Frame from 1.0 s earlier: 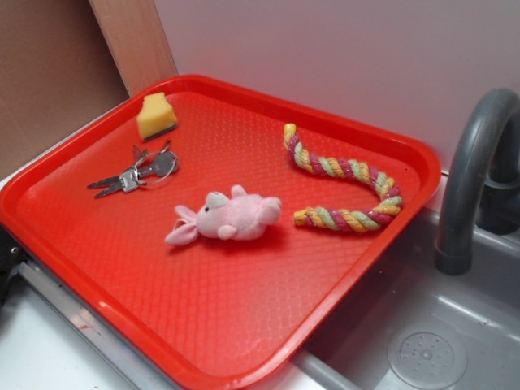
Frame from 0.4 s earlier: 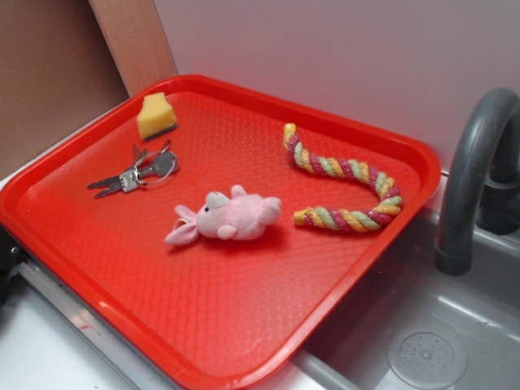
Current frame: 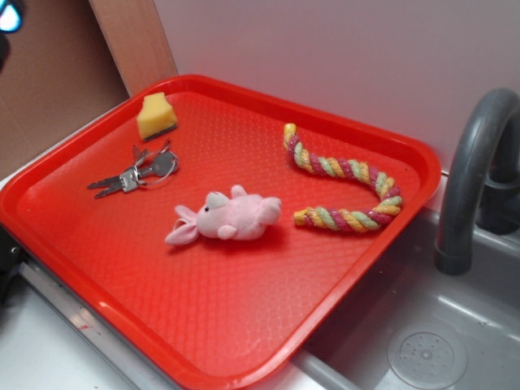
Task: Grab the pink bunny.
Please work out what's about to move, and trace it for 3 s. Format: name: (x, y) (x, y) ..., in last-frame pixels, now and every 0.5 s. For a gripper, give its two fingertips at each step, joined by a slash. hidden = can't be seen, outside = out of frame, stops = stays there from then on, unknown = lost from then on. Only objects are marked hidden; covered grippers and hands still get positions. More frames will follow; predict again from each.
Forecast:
pink plush bunny: (228, 218) (228, 218) (228, 218) (233, 214) (241, 207) (166, 140) (99, 74)
robot's right gripper: (29, 38)/(15, 73) (156, 57)/(135, 96) (231, 139)/(210, 181) (239, 217)/(208, 259) (247, 226)/(226, 262) (174, 154)/(165, 185) (62, 69)/(67, 88)

